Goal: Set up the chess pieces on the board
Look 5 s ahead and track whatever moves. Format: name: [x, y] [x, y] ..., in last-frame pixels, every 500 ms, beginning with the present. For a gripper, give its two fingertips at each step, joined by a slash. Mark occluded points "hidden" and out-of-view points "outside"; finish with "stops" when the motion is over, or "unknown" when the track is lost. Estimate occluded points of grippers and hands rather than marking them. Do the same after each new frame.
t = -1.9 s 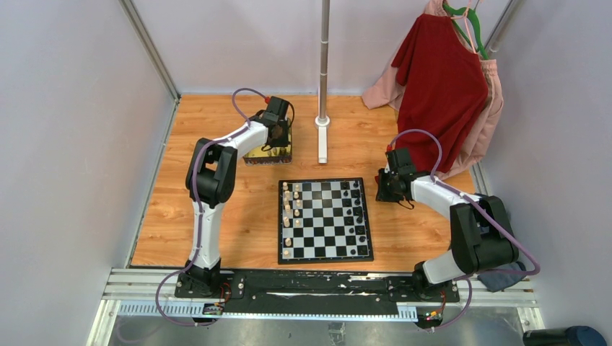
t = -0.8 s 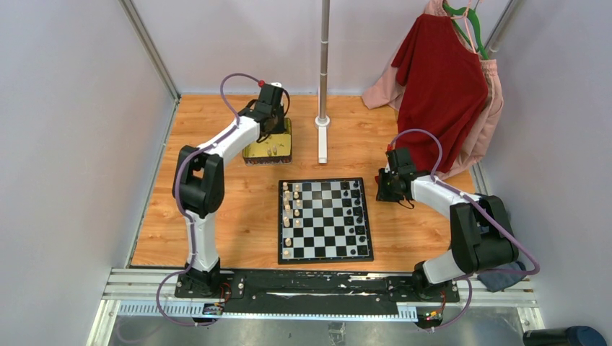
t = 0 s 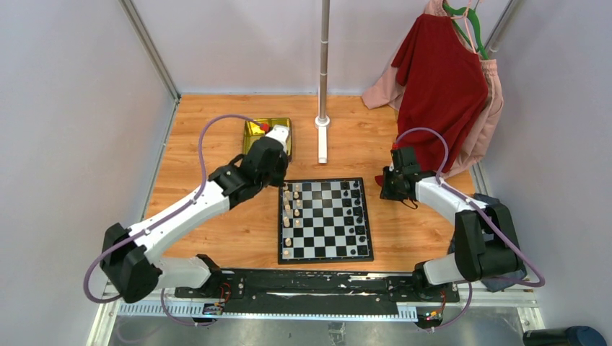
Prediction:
robot's left gripper: [282, 171]/[285, 172] [297, 211]/[300, 213] [298, 230]/[301, 232] [301, 230]/[304, 232] [297, 230]/[300, 231] [298, 230]/[301, 231] [298, 230]/[301, 231] [297, 229]/[300, 230] [295, 228]/[302, 231] [293, 225]/[301, 228] [287, 187]/[298, 189]

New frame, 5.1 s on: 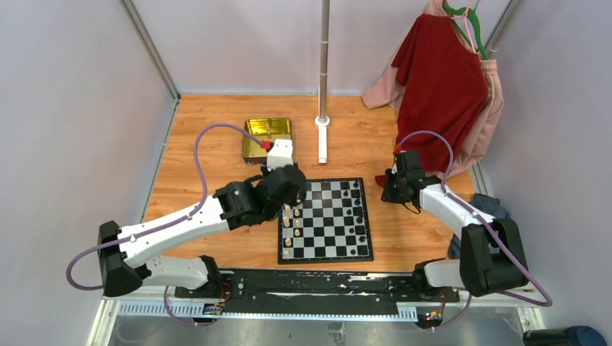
robot's left gripper: [283, 180]/[294, 181] [265, 139]/[277, 138] [261, 138]/[271, 137] [264, 142]/[272, 141] [265, 144]/[271, 143] [265, 146]/[272, 145] [265, 149]/[271, 148] [267, 151]/[269, 151] [264, 144]/[266, 143] [260, 145]/[262, 145] [279, 199]/[282, 199]

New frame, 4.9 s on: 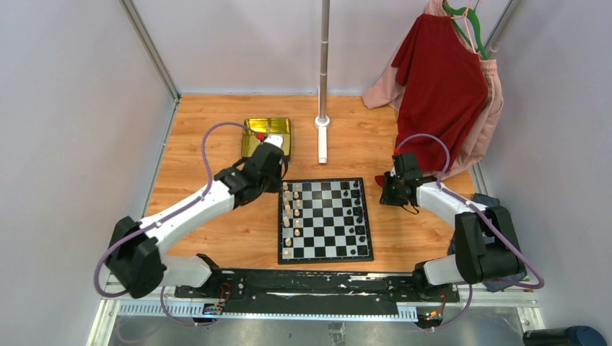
robot's left gripper: [276, 181]/[279, 182] [290, 227]/[293, 228] [303, 244]/[306, 246] [301, 244]/[303, 246] [299, 243]/[302, 244] [299, 242]/[302, 243] [296, 241]/[300, 242] [296, 239]/[302, 242] [298, 238]/[304, 241] [304, 222]/[311, 225] [277, 159]/[284, 160]

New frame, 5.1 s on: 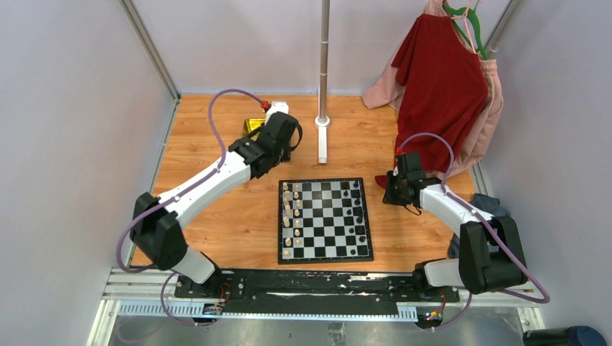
robot's left gripper: [274, 149]/[282, 149] [264, 144]/[275, 143] [266, 139]/[276, 138] [268, 143]/[277, 142] [269, 144]/[276, 143] [270, 144]/[275, 144] [269, 147]/[275, 147] [271, 148]/[273, 147] [267, 137]/[270, 137] [268, 159]/[271, 160] [288, 220]/[291, 222]

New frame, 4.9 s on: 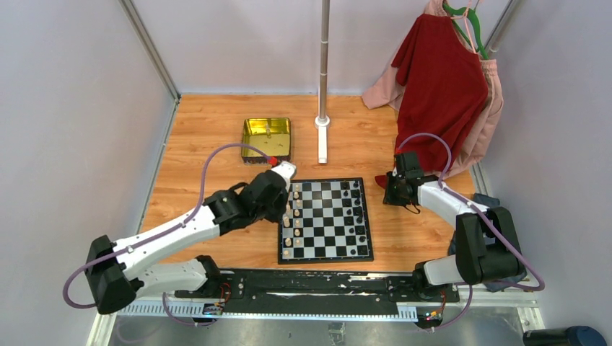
robot's left gripper: [283, 208]/[285, 210] [301, 250]/[304, 253] [302, 252]/[305, 254] [301, 250]/[304, 252] [301, 250]/[304, 252] [300, 251]/[303, 253] [301, 250]/[303, 252] [301, 249]/[303, 251] [298, 247]/[305, 252] [300, 246]/[305, 250] [303, 238]/[310, 242]

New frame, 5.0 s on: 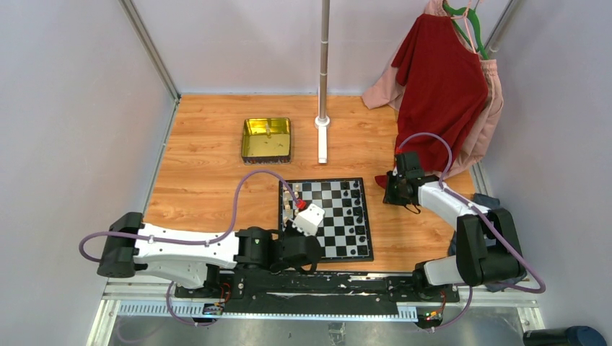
robot's left gripper: [303, 239]/[310, 243] [279, 179]/[292, 182] [263, 141]/[285, 139] [262, 124]/[279, 120] [262, 122]/[277, 119] [262, 124]/[275, 121] [262, 126]/[272, 124] [266, 126]/[268, 125] [264, 128]/[267, 128] [255, 112]/[258, 111] [262, 154]/[266, 154]

